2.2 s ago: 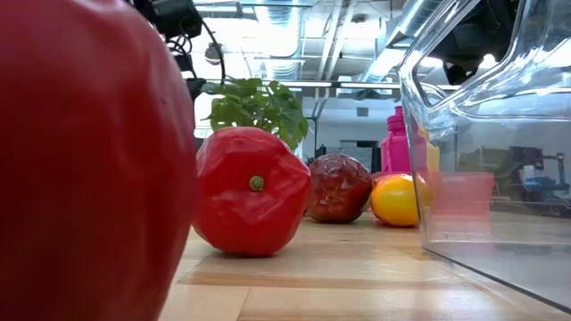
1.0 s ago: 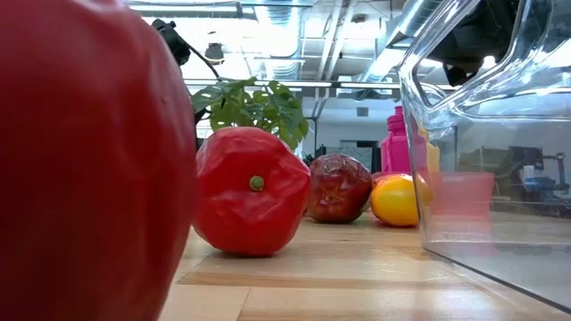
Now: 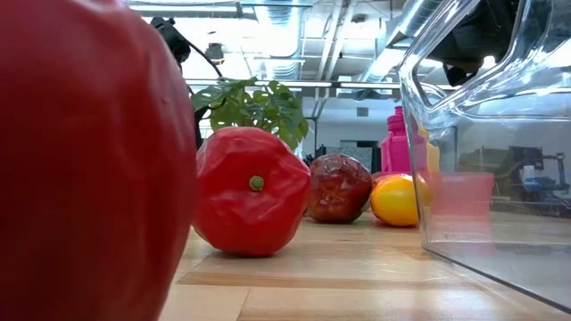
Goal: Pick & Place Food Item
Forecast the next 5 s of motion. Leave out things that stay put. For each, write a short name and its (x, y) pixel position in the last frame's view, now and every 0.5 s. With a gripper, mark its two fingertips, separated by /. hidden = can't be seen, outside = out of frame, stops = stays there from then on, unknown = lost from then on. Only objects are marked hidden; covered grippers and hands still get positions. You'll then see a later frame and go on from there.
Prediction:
robot's left gripper: (170, 144)/(196, 143) (169, 144)/(197, 144) (169, 143)/(197, 142) (173, 104)/(198, 96) (175, 94)/(195, 82) (191, 91)/(201, 70) (215, 87)/(220, 54) (217, 68)/(211, 16) (225, 21)/outside outside outside

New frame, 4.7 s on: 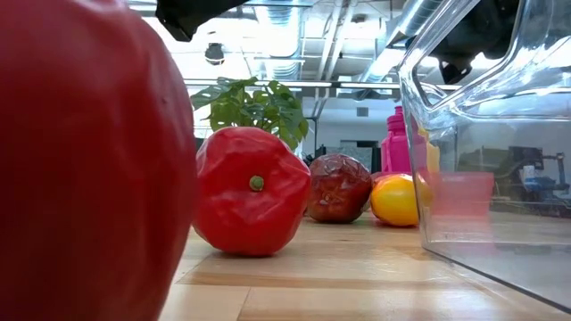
robot's left gripper: outside outside outside outside outside (256, 51)/outside (261, 105)/(244, 52) (271, 149)/(248, 105) (270, 152)/(239, 106) (271, 158)/(244, 116) (277, 199)/(255, 187)

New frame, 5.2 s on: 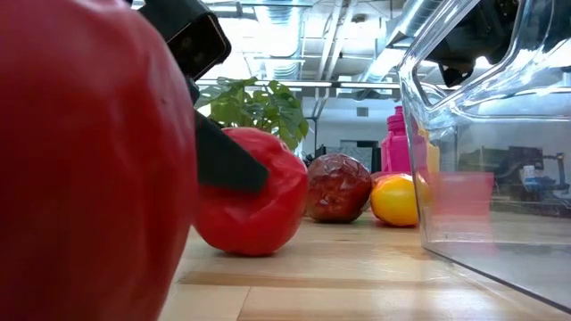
red tomato with green stem: (249, 191) (243, 137) (237, 84) (233, 52) hidden hidden hidden hidden hidden hidden hidden
robot's left gripper: (282, 190)/(262, 172) (280, 191)/(265, 179) (287, 160)/(278, 138) (237, 37)/outside (164, 74)/(175, 54) (118, 132)/(140, 133) (111, 126)/(136, 130) (107, 126)/(134, 130) (100, 134)/(132, 138) (98, 134)/(135, 139) (122, 131)/(148, 132)

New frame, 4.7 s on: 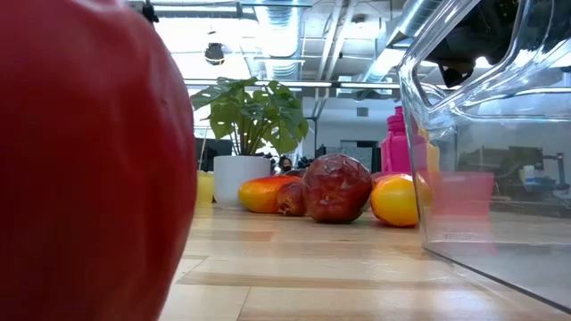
robot's left gripper: (106, 134)/(138, 138) (134, 127)/(156, 125) (148, 104)/(163, 86) (186, 101)/(194, 82) (211, 153)/(224, 153) (225, 168)/(244, 169) (239, 165)/(259, 160) (249, 154)/(270, 143) (260, 146)/(269, 139) (270, 128)/(270, 127) (278, 125)/(278, 125)

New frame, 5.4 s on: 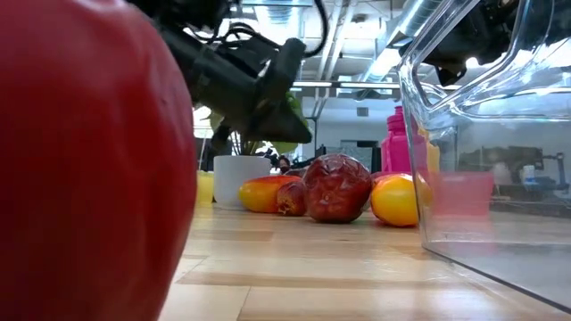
long red-orange pepper: (277, 194) (277, 194) (276, 194) (266, 194) (240, 192) (230, 193) stops
robot's left gripper: (307, 137)/(307, 137) (281, 161)/(281, 161) (269, 171)/(269, 171) (265, 179)/(265, 179) (227, 199)/(227, 199) (239, 132)/(239, 132) (243, 111)/(243, 111) (243, 111)/(243, 111) (246, 113)/(246, 113) (229, 155)/(229, 155) (220, 175)/(220, 175)

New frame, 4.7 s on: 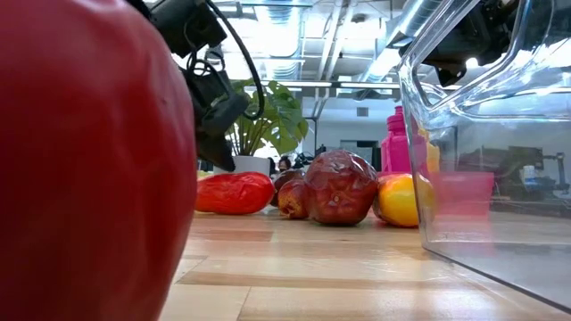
robot's left gripper: (228, 165)/(228, 165) (221, 171)/(221, 171) (225, 162)/(225, 162) (240, 146)/(240, 146) (233, 147)/(233, 147) (236, 153)/(245, 146) (233, 156)/(254, 145) (230, 157)/(257, 143) (222, 165)/(247, 154) (209, 179)/(230, 171) (182, 203)/(201, 198)

